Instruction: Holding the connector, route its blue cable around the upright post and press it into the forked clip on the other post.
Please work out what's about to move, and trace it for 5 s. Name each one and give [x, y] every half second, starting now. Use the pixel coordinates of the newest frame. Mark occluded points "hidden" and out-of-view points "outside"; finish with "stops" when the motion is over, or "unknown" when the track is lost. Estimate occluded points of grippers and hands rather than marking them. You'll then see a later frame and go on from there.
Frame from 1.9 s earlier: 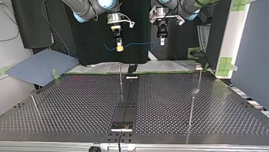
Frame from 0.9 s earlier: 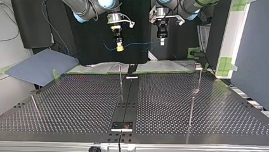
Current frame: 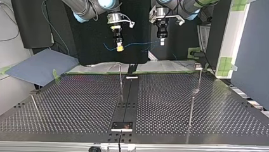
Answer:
blue cable: [144, 44] [144, 44] [144, 43] [144, 43] [143, 45] [142, 49] [141, 53] [141, 60] [142, 71] [149, 79] [159, 85]
robot's left gripper: [162, 44] [162, 44] [162, 44] [161, 42] [161, 42] [161, 42] [154, 50] [161, 64] [170, 72] [188, 79] [206, 91]
robot's right gripper: [120, 48] [120, 48] [121, 49] [123, 48] [123, 48] [123, 48] [121, 57] [116, 67] [109, 79] [111, 83] [120, 88]

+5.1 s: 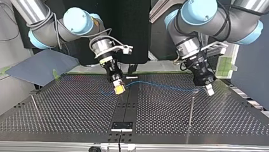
blue cable: [161, 86] [164, 92] [168, 98] [173, 104] [168, 106] [163, 106] [161, 101] [158, 96] [155, 92] [152, 88] [149, 87]
robot's left gripper: [212, 93] [221, 103] [223, 106] [236, 118] [212, 115] [201, 113] [194, 110] [197, 107] [196, 106] [194, 106] [194, 105]
robot's right gripper: [121, 89] [123, 95] [124, 99] [129, 100] [127, 102] [129, 99] [127, 97] [127, 87] [121, 79] [112, 71] [104, 68]

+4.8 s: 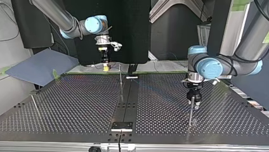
blue cable: [150, 87] [149, 86] [148, 85] [148, 83] [149, 82] [149, 80] [149, 78] [151, 74] [151, 75] [150, 76] [149, 78]
robot's left gripper: [194, 105] [194, 104] [194, 104] [194, 104] [194, 104] [194, 104] [194, 105] [194, 104] [195, 104] [195, 103] [192, 99]
robot's right gripper: [107, 68] [100, 65] [97, 60] [99, 57] [101, 55] [102, 52] [102, 46] [101, 51] [102, 56] [99, 61] [92, 62]

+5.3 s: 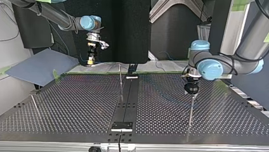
robot's left gripper: [191, 96] [189, 101] [192, 102] [196, 101] [199, 101] [205, 92] [219, 93] [238, 101] [221, 103] [199, 91] [196, 87]

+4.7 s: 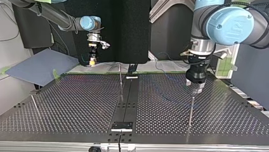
robot's left gripper: [195, 88] [196, 85] [197, 78] [196, 77] [197, 77] [205, 78] [204, 79] [201, 80] [188, 85] [170, 91] [163, 91]

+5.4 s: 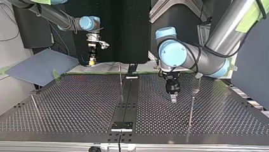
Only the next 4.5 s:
blue cable: [149, 79] [149, 79] [149, 79] [149, 79] [149, 79] [149, 79] [150, 81] [149, 83] [147, 85] [146, 86]
robot's left gripper: [175, 98] [177, 104] [177, 107] [176, 112] [176, 120] [182, 126] [185, 121] [182, 111] [175, 107] [171, 105]

